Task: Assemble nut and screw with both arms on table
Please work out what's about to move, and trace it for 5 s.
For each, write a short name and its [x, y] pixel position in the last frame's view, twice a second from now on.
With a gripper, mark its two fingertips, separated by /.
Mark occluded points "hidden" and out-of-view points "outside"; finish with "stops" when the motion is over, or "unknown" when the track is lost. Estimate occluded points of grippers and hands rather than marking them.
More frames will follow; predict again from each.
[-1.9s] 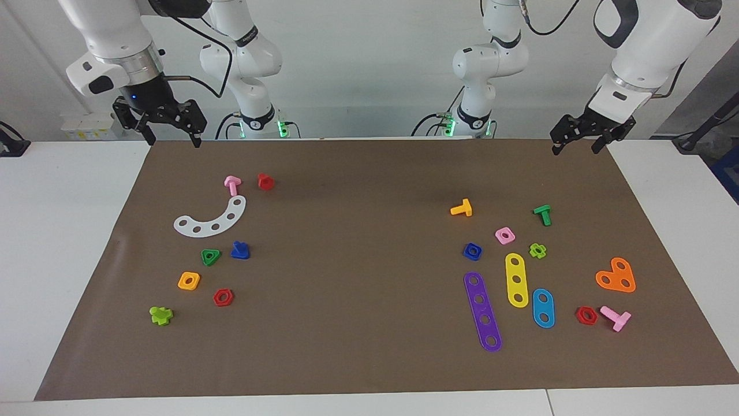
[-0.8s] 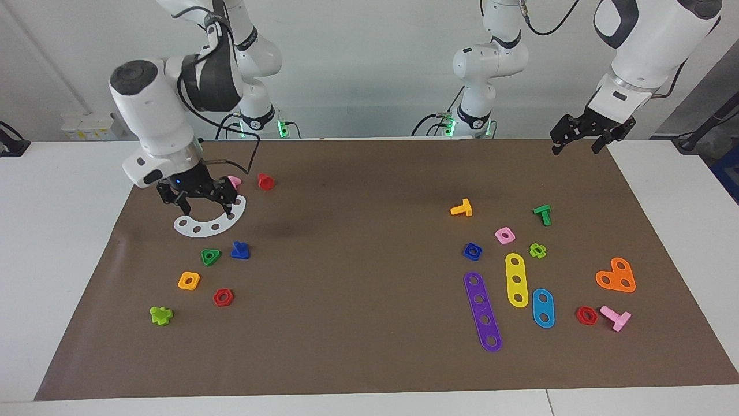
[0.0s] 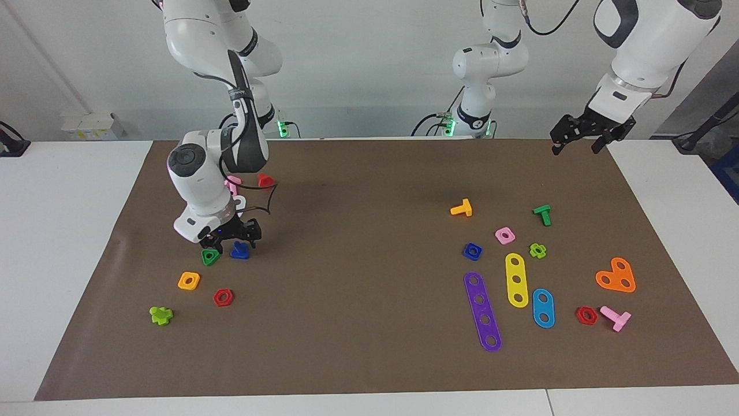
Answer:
blue screw: [240, 251] [240, 251] [240, 251] [240, 251] [261, 243] [303, 234] [349, 237] [378, 240] stops
robot's left gripper: [558, 151]/[595, 149] [558, 151]/[595, 149] [558, 151]/[595, 149] [558, 151]/[595, 149] [558, 151]/[595, 149] [558, 151]/[595, 149] [558, 151]/[595, 149] [558, 151]/[595, 149] [556, 151]/[593, 149] [530, 160]/[571, 162] [495, 189]/[534, 198]
robot's right gripper: [222, 251]/[252, 246] [228, 254]/[251, 250] [234, 254]/[246, 252] [236, 254]/[243, 252] [237, 249]/[244, 248] [310, 229]/[317, 230] [374, 232]/[380, 232] [374, 241]/[381, 242] [366, 240]/[387, 243] [294, 224]/[330, 230] [196, 193]/[236, 199]

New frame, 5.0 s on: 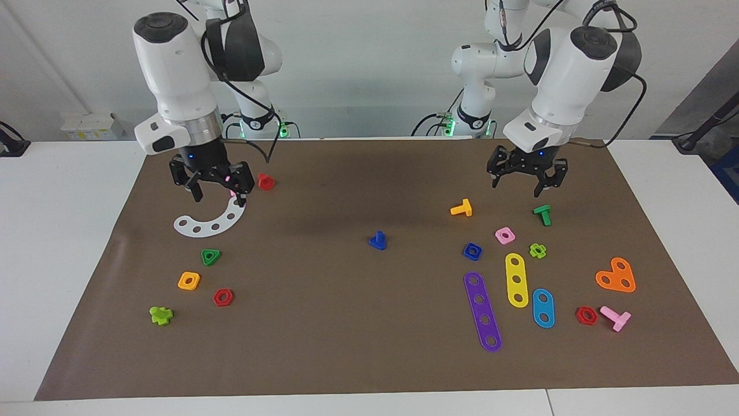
blue square nut: [472, 251] [472, 251] [472, 251] [472, 251] [472, 251] [472, 251] [472, 251] [471, 250] [470, 250] [466, 245] [447, 238]
robot's left gripper: [497, 185]/[536, 193] [479, 226]/[513, 238] [460, 242]/[490, 257] [459, 244]/[487, 261] [457, 242]/[484, 260] [459, 241]/[483, 259] [460, 243]/[482, 259] [465, 247]/[478, 256] [464, 247]/[478, 255] [461, 245]/[477, 249] [437, 239]/[453, 240]
robot's right gripper: [200, 198]/[240, 203] [154, 140]/[195, 145] [154, 144]/[195, 149] [154, 145]/[195, 151] [152, 146]/[192, 152] [159, 145]/[200, 149] stops

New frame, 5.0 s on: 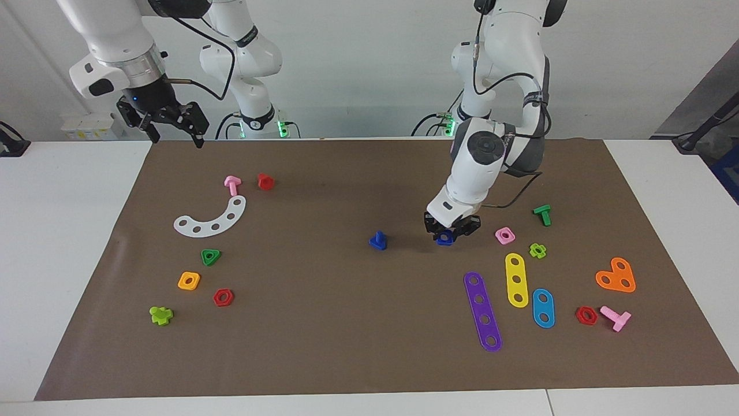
blue square nut: [446, 238] [417, 227] [395, 227] [381, 229] [380, 233] stops
robot's left gripper: [436, 238]/[452, 239] [406, 226]/[423, 226] [383, 225]/[399, 226] [371, 229]/[387, 230] stops

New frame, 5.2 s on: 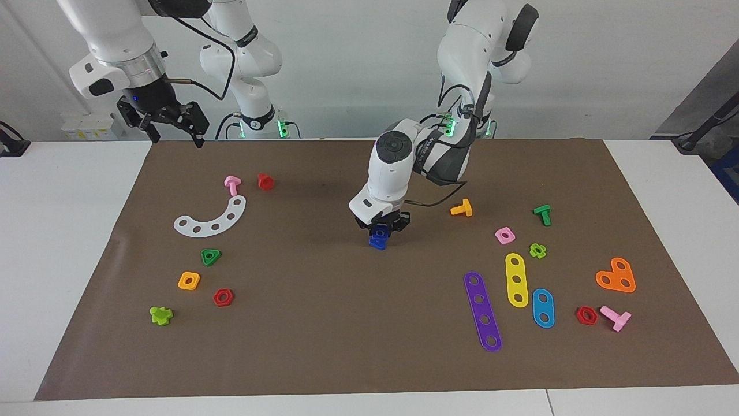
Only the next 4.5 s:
robot's left gripper: [371, 234]/[387, 235] [371, 236]/[387, 237] [367, 236]/[390, 237] [367, 235]/[395, 237] [443, 236]/[473, 233] [524, 211]/[558, 207] [534, 177]/[572, 174] [536, 162]/[576, 161] [540, 162]/[579, 160] [544, 161]/[583, 159]

